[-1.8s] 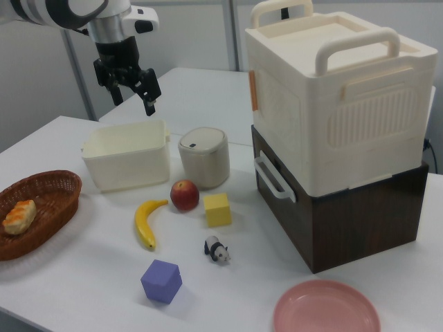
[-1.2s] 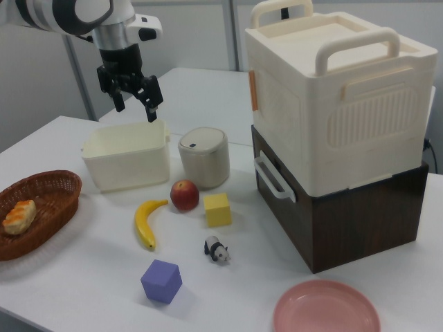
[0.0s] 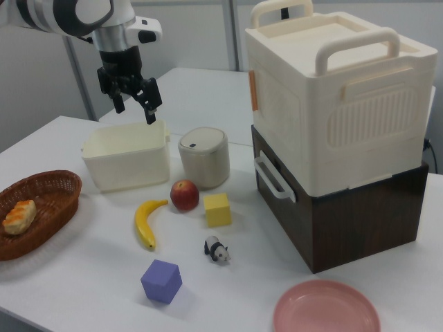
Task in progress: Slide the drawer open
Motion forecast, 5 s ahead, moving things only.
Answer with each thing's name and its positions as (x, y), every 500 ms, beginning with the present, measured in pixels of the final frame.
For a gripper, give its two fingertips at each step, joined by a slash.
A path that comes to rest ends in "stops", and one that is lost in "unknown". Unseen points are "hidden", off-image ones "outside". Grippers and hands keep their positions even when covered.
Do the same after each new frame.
gripper: (151, 123)/(123, 114) (161, 125)/(132, 116) (182, 127)/(143, 132) (207, 136)/(169, 147) (233, 150)/(198, 165) (243, 156)/(210, 172) (255, 163)/(223, 180) (263, 167)/(230, 184) (270, 172)/(237, 189) (270, 176)/(238, 193) (270, 179)/(238, 195)

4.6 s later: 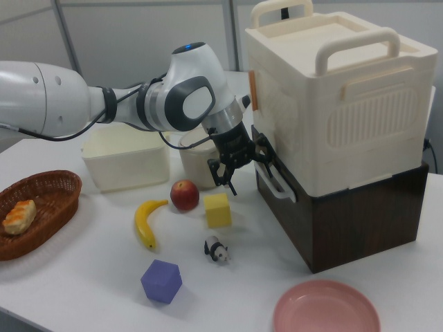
wooden drawer with white handle: (331, 168) (331, 168) (330, 168) (329, 168) (328, 169) (322, 170) (315, 172) (300, 173) (292, 174) (284, 175) (280, 176)
dark brown wooden cabinet: (336, 188) (336, 188) (336, 188) (336, 188) (336, 188) (336, 188) (336, 188) (330, 188) stops
large cream box with two handles: (336, 100) (336, 100) (336, 100) (336, 100) (336, 100) (336, 100) (335, 100) (328, 100) stops
gripper: (270, 176)/(238, 193) (270, 180)/(238, 196) (270, 183)/(243, 197) (270, 183)/(244, 197) (268, 185)/(244, 198) (259, 186)/(235, 199) (253, 187)/(229, 199) (239, 185)/(215, 198) (233, 185)/(209, 197) (225, 186)/(201, 199) (218, 188)/(194, 200)

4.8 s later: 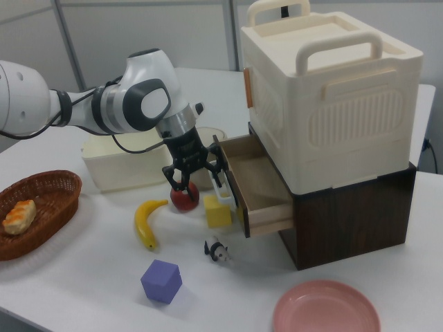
wooden drawer with white handle: (280, 176) (279, 176) (278, 176) (277, 175) (276, 175) (274, 178) stops
gripper: (219, 187)/(195, 200) (217, 188)/(193, 201) (217, 187)/(185, 203) (216, 187)/(183, 203) (213, 187)/(181, 201) (207, 188)/(194, 194) (205, 188)/(178, 199) (206, 185)/(173, 200) (210, 165)/(177, 181) (169, 136)/(132, 148) (150, 142)/(114, 143)

